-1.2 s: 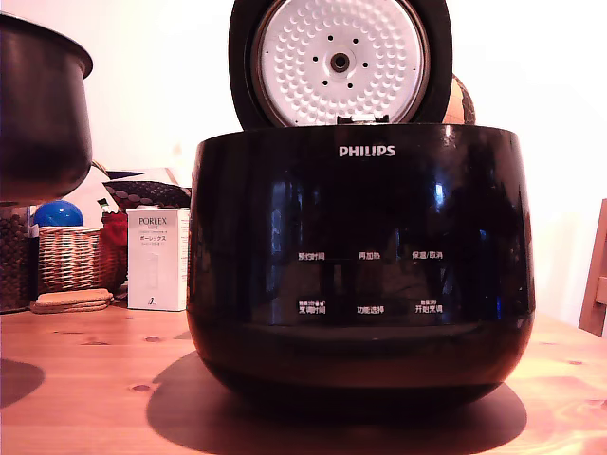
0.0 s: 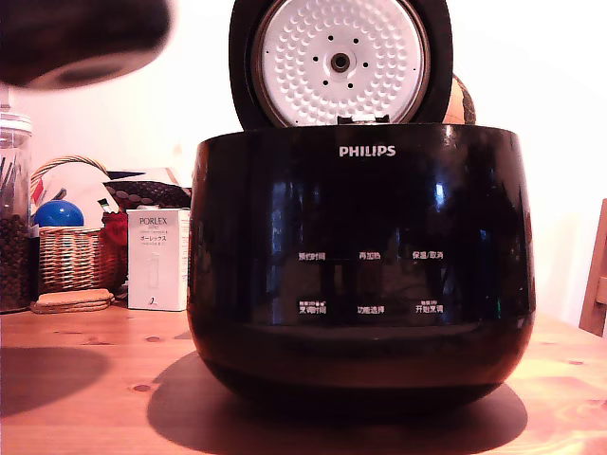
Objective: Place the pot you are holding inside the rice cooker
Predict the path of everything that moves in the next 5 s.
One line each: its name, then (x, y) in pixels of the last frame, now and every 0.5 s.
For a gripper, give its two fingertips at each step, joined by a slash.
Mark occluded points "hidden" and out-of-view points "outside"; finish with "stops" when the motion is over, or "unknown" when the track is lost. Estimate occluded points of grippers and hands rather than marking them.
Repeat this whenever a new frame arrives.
dark metal inner pot: (64, 6) (168, 7) (259, 30) (302, 50) (337, 66) (346, 87) (343, 119) (343, 135) (345, 146) (350, 172) (350, 173)
black robot gripper: outside outside outside outside (388, 29)/(377, 38) (386, 48)/(377, 55) (388, 83)/(379, 88) (396, 101)/(385, 104) (403, 114)/(391, 115) (410, 140)/(398, 139) (414, 140)/(398, 139)

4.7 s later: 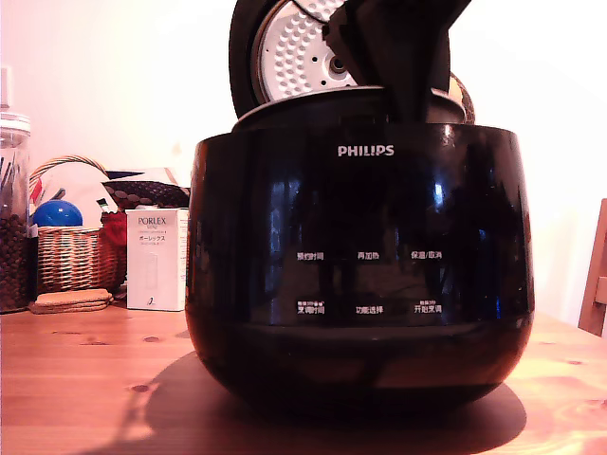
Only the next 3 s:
dark metal inner pot: (350, 173) (351, 173) (355, 180) (359, 186) (361, 196) stops
black robot gripper: (412, 141)/(398, 140) (416, 140)/(398, 138) (443, 124)/(406, 125) (456, 117)/(409, 122) (432, 132)/(396, 134) (437, 125)/(406, 120) (436, 53)/(405, 63)

